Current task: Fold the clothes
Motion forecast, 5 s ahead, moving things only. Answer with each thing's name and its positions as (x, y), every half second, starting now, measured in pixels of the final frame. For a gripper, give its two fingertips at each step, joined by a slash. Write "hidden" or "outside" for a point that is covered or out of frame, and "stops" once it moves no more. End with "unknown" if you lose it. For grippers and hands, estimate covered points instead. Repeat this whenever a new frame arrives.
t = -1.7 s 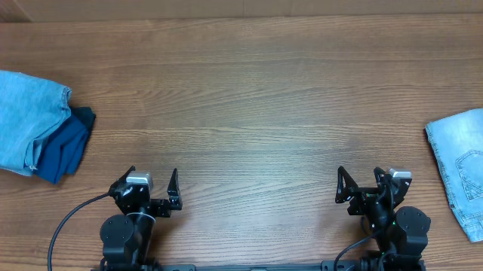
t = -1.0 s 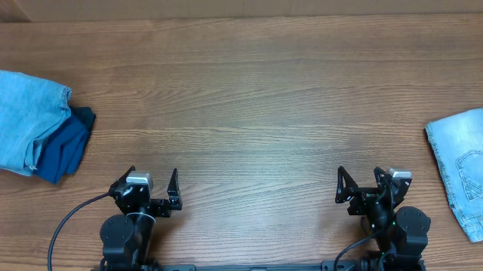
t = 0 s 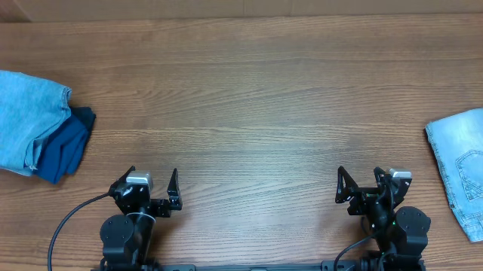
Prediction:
light blue denim shorts: (466, 170) (466, 170) (466, 170) (466, 170) (466, 170) (466, 170) (466, 168) (464, 157) (439, 144) (376, 127) (380, 117)
robot's right gripper: (339, 168)/(373, 169) (335, 161)/(366, 155) (351, 153)/(379, 154) (408, 97)/(443, 126) outside outside outside (481, 209)/(481, 212) (455, 83)/(456, 84) (368, 84)/(369, 84) (476, 61)/(477, 61)

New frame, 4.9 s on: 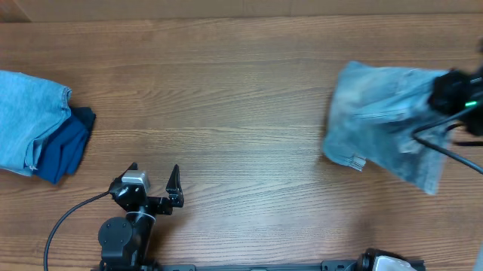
light blue denim shorts: (389, 120) (342, 105) (302, 92) (295, 94) (288, 95) (281, 97) (274, 97) (269, 98) (269, 98) (269, 100) (272, 108)
robot's left gripper: (137, 165)/(176, 167) (108, 142)/(158, 146) (75, 92)/(136, 95) (89, 90)/(146, 93) (89, 90)/(146, 93) (115, 98)/(165, 106) (175, 121)/(210, 132) (225, 155)/(250, 174) (239, 164)/(251, 184) (241, 164)/(241, 165) (252, 103)/(253, 104)
robot's right gripper: (435, 82)/(436, 83) (400, 11)/(401, 11) (355, 48)/(356, 48) outside (235, 80)/(236, 80) (239, 85)/(262, 70) (324, 72)/(350, 81) (320, 85)/(345, 94) (320, 85)/(345, 94) (323, 86)/(348, 95) (335, 78)/(360, 91)

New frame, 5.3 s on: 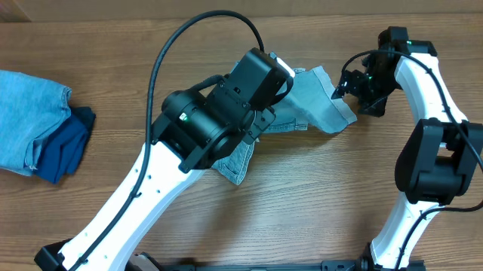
light blue denim shorts: (273, 110) (271, 111) (272, 107) (290, 89) (307, 99) (302, 104) (294, 101) (283, 159) (275, 86) (271, 88) (267, 91)
robot's left gripper: (247, 99)/(248, 100) (245, 98)/(247, 99) (242, 87)/(243, 88) (178, 58)/(180, 59) (192, 68)/(194, 70) (192, 68)/(194, 69) (195, 48)/(196, 49) (163, 105)/(165, 106) (195, 28)/(197, 28) (175, 23)/(202, 32) (160, 57)/(179, 62)
robot's right gripper: (333, 98)/(358, 112) (331, 123)/(346, 138) (346, 116)/(346, 116) (477, 38)/(477, 38) outside outside (471, 31)/(471, 31) outside (419, 41)/(419, 41) (386, 20)/(405, 31) (330, 63)/(351, 70)

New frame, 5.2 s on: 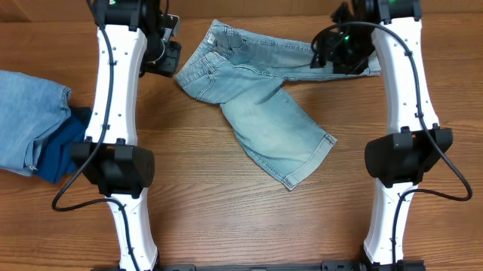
light blue denim shorts: (266, 92) (266, 92) (266, 92) (266, 92) (266, 92) (278, 97) (296, 103) (311, 108) stops
robot's left gripper: (160, 70)/(174, 73) (98, 78)/(118, 83) (131, 98)/(148, 102) (151, 94)/(179, 101) (160, 93)/(186, 100) (160, 93)/(187, 100) (159, 93)/(187, 100) (175, 125)/(199, 131) (214, 122)/(230, 130) (221, 127)/(222, 128) (218, 125)/(220, 125)
robot's right gripper: (310, 66)/(331, 71) (332, 44)/(372, 39) (312, 107)/(345, 104) (303, 138)/(331, 144) (302, 163)/(318, 170) (304, 169)/(312, 172) (363, 161)/(363, 161) (390, 151)/(407, 167) (362, 158)/(381, 179) (360, 163)/(375, 180) (366, 179)/(367, 179)

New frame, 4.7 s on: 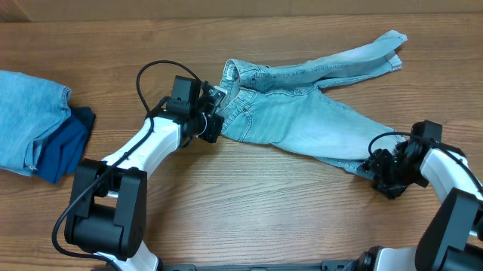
light blue denim shorts: (311, 108) (314, 110) (329, 117) (344, 125) (344, 125) (348, 126) (325, 129) (296, 132) (275, 132) stops
robot's left gripper: (219, 124)/(220, 124) (216, 124)/(217, 125) (228, 135)/(242, 142) (255, 153)/(265, 165) (255, 162)/(265, 175) (261, 159)/(261, 159) (217, 96)/(218, 96) (199, 92)/(199, 93) (192, 91)/(203, 95) (198, 82)/(202, 84) (222, 89)/(222, 89)
robot's right gripper: (358, 168)/(373, 187) (380, 177)/(380, 177) (430, 159)/(430, 159) (427, 155)/(432, 160) (426, 156)/(432, 162) (426, 156)/(432, 162) (389, 166)/(401, 178) (362, 182)/(365, 185) (374, 160)/(374, 160) (379, 135)/(380, 135) (343, 141)/(344, 141)

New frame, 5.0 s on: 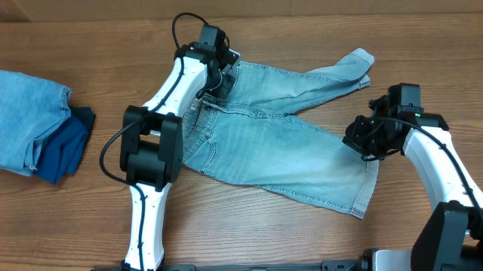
light blue denim shorts: (272, 132) (248, 114) (250, 115) (269, 119) (284, 122) stops
robot's left gripper: (222, 89)/(222, 89) (177, 83)/(177, 83) (180, 72)/(184, 72) (164, 66)/(171, 66) (186, 111)/(190, 112) (188, 143)/(220, 153) (197, 183)/(226, 189) (198, 199)/(223, 201) (201, 192)/(221, 171) (204, 195)/(216, 179) (211, 181)/(212, 181)
robot's right gripper: (343, 141)/(344, 141) (343, 114)/(346, 115) (340, 150)/(342, 151) (381, 158)/(384, 161) (363, 133)/(383, 150) (354, 132)/(377, 156) (373, 168)/(390, 201) (372, 170)/(388, 203) stops

